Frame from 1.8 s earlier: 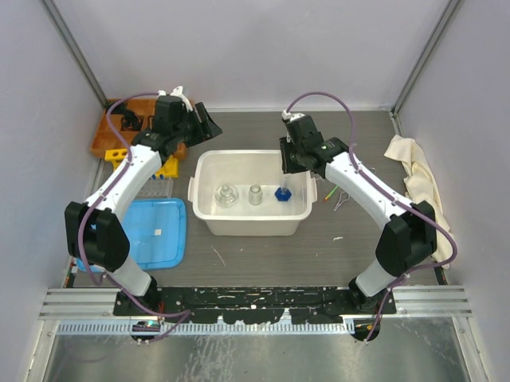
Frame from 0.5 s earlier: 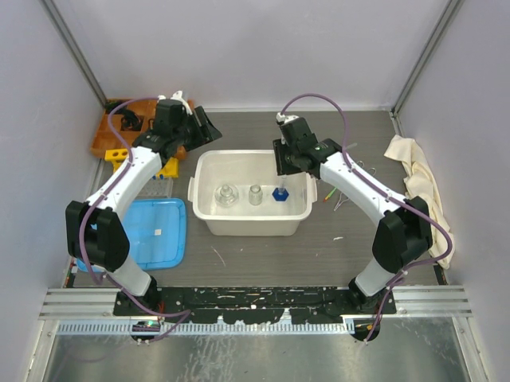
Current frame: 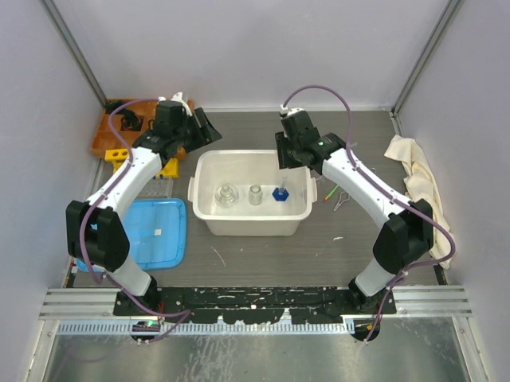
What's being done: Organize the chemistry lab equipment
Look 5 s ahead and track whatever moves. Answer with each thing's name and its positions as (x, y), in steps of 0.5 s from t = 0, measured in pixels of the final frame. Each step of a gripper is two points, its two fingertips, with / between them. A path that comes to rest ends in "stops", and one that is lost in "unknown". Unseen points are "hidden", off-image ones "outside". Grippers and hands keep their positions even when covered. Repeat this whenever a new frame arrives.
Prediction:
long-stem glass funnel: (321, 167) (321, 167) (321, 167) (321, 167) (321, 167) (323, 164) (325, 139) (306, 131) (279, 164) (262, 192) (263, 207)
robot's left gripper: (205, 142)/(219, 136) (192, 134)/(204, 127) (175, 143)/(186, 135) (178, 155)/(188, 147) (178, 156)/(189, 148) (181, 159)/(190, 152) (183, 152)/(192, 145) (184, 153)/(193, 146) (185, 157)/(193, 150) stops
robot's right gripper: (282, 163)/(293, 161) (324, 103)/(335, 105) (321, 145)/(329, 146) (321, 159)/(329, 161) (320, 167)/(325, 168) (322, 168)/(324, 168) (330, 132)/(332, 132) (275, 119)/(277, 118) (263, 164)/(264, 163) (252, 199)/(253, 197) (258, 210)/(259, 209)

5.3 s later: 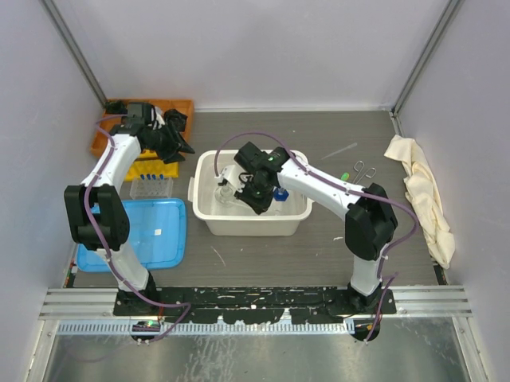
robot's right gripper: (258, 213)/(259, 211) (260, 214)/(260, 212) (262, 217)/(263, 215) (263, 218)/(264, 216) (264, 218)/(265, 216) (265, 220)/(266, 217) (261, 212)/(263, 208) (280, 150)/(285, 147) (355, 71)/(364, 76) (347, 138)/(354, 142) (345, 142)/(352, 146)

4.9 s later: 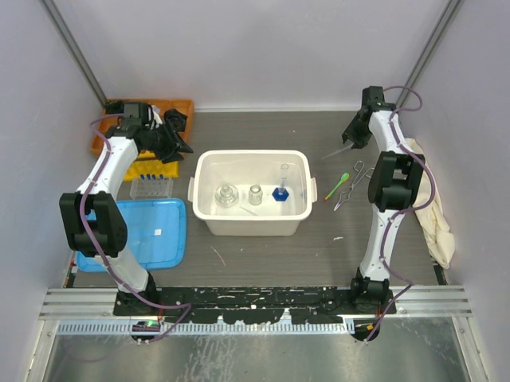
clear plastic pipette: (340, 150) (340, 150) (339, 150) (337, 149) (316, 120) (277, 123) (255, 165) (249, 196) (257, 207) stops
robot's right gripper: (345, 143)/(352, 148) (339, 151)/(346, 155) (333, 148)/(339, 152) (335, 150)/(336, 150) (318, 121)/(319, 121) (275, 124)/(276, 124) (252, 171)/(252, 170) (253, 205)/(253, 205) (261, 214)/(261, 213) (262, 213)/(262, 212) (262, 212)/(264, 209)

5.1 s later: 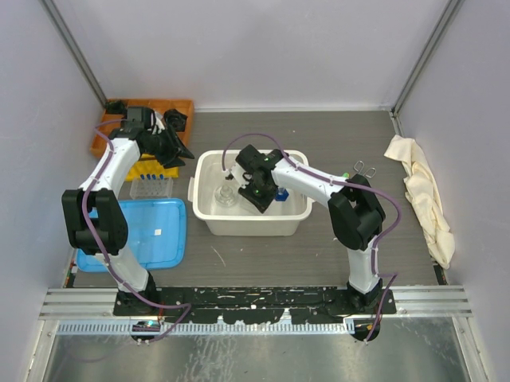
green and orange plastic spoons: (337, 185) (337, 185) (337, 185) (337, 185) (337, 185) (329, 172) (308, 133) (267, 110) (244, 180) (258, 203) (258, 203)
robot's right gripper: (262, 212)/(265, 208) (253, 182)/(256, 178) (343, 120)/(351, 121) (345, 177)/(351, 181) (337, 183)/(343, 185) (337, 184)/(339, 185) (325, 147)/(325, 147) (265, 105)/(265, 105) (238, 177)/(238, 176) (262, 208)/(262, 208) (258, 204)/(258, 204)

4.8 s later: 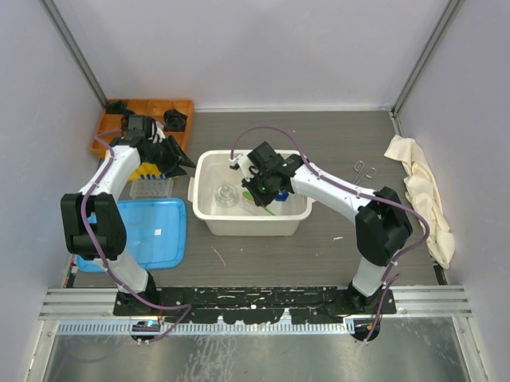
green and orange plastic spoons: (258, 203) (256, 205) (256, 208) (257, 211) stops
robot's left gripper: (186, 172)/(194, 166) (186, 172)/(194, 166) (186, 172)/(194, 166) (186, 172)/(194, 166) (186, 173)/(194, 166) (187, 174)/(194, 167) (187, 174)/(194, 167) (187, 174)/(194, 167) (187, 176)/(194, 169) (184, 169)/(192, 162) (180, 156)/(188, 149)
robot's right gripper: (258, 204)/(258, 204) (256, 205)/(256, 205) (257, 210)/(257, 210) (258, 213)/(258, 213) (257, 215)/(257, 214) (257, 215)/(257, 215) (256, 217)/(257, 215) (256, 218)/(258, 215) (255, 192)/(258, 188) (360, 122)/(373, 124) (348, 184)/(360, 189)

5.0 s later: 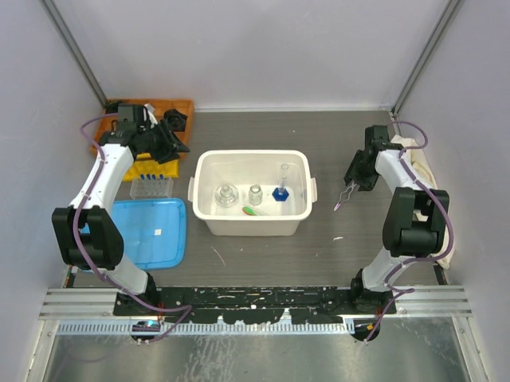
metal crucible tongs: (354, 184) (354, 184) (353, 185) (353, 182) (335, 125) (281, 114) (265, 144) (251, 175) (238, 203) (240, 206) (241, 209)
robot's left gripper: (180, 156)/(187, 150) (179, 157)/(187, 150) (179, 158)/(187, 152) (179, 159)/(187, 153) (180, 160)/(188, 154) (181, 161)/(188, 155) (181, 163)/(189, 156) (181, 163)/(189, 157) (181, 164)/(189, 157) stops
robot's right gripper: (348, 184)/(359, 190) (347, 187)/(357, 192) (352, 187)/(356, 189) (353, 183)/(355, 184) (335, 128)/(338, 128) (280, 119)/(282, 118) (234, 180)/(236, 178) (242, 204)/(243, 202) (245, 209)/(246, 206) (248, 210)/(249, 208) (252, 214)/(252, 212)

